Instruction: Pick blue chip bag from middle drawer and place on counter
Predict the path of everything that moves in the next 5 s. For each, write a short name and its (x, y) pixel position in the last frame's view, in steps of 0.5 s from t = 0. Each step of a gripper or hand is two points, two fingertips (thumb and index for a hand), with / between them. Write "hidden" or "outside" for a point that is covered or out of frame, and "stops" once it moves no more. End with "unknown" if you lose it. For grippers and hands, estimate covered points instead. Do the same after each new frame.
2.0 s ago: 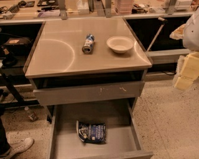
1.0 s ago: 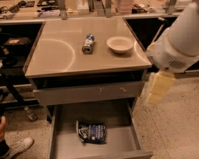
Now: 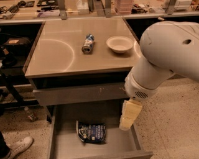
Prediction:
robot gripper with yellow fingers: (124, 129)/(127, 84) (117, 137)/(120, 96) (110, 145)/(114, 107) (105, 150)/(109, 114) (103, 149)/(106, 115) (99, 147)/(102, 116) (94, 145)/(98, 118) (92, 148)/(97, 120) (89, 150)/(95, 123) (88, 149)/(93, 123) (87, 146)/(93, 121)
human hand: outside outside outside outside outside (1, 119)/(12, 112) outside outside outside (0, 110)/(2, 104) (0, 109)/(7, 103)

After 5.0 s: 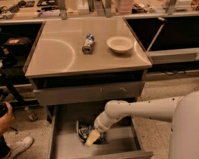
blue chip bag: (91, 133) (91, 133) (91, 133) (91, 133) (91, 133) (91, 133) (91, 134) (91, 133) (92, 131) (92, 129) (91, 125)
robot gripper with yellow fingers: (87, 146)/(93, 121) (87, 145)/(92, 122) (87, 144)/(92, 122) (87, 143)/(92, 124) (88, 142)/(92, 126) (89, 141)/(92, 129) (90, 140)/(92, 134) (91, 138)/(92, 132) (91, 137)/(92, 131) (91, 135)/(92, 129) (89, 132)/(91, 127)
human hand: (0, 109)/(7, 103) (4, 109)/(13, 102) (8, 110)/(16, 103) (5, 115)/(12, 110) (2, 120)/(9, 116) (0, 124)/(7, 120) outside outside outside outside outside

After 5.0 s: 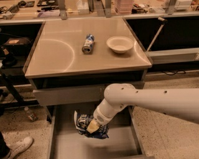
blue chip bag: (91, 125) (92, 124) (93, 118) (96, 103) (99, 95) (100, 89) (101, 79) (100, 72) (97, 65) (92, 57) (85, 48)
robot gripper with yellow fingers: (89, 132)/(91, 127) (90, 130)/(91, 125) (90, 125)/(92, 120) (93, 110)/(95, 105) (96, 102)/(97, 97) (97, 97)/(98, 92) (98, 88)/(99, 83) (97, 82)/(98, 76) (94, 75)/(96, 69) (90, 67)/(92, 62) (82, 58)/(84, 53)

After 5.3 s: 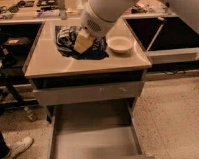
blue chip bag: (79, 42) (70, 36) (65, 36) (59, 35) (54, 35) (58, 36) (60, 39) (61, 43) (61, 46) (62, 47) (63, 48)
robot gripper with yellow fingers: (77, 52)/(79, 47) (69, 45)/(71, 41) (63, 44)/(65, 39) (58, 42)/(60, 38) (53, 41)/(56, 37) (56, 42)/(58, 38) (58, 45)/(60, 41) (59, 48)/(61, 44) (59, 50)/(61, 46) (60, 51)/(62, 47) (60, 52)/(62, 48)

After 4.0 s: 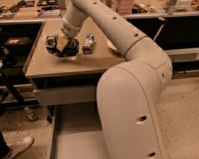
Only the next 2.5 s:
blue chip bag: (61, 46) (62, 47) (63, 48) (64, 49) stops
robot gripper with yellow fingers: (59, 50)/(61, 46) (60, 51)/(62, 47) (60, 52)/(62, 48) (60, 53)/(63, 48) (59, 54)/(63, 47) (58, 55)/(64, 46)

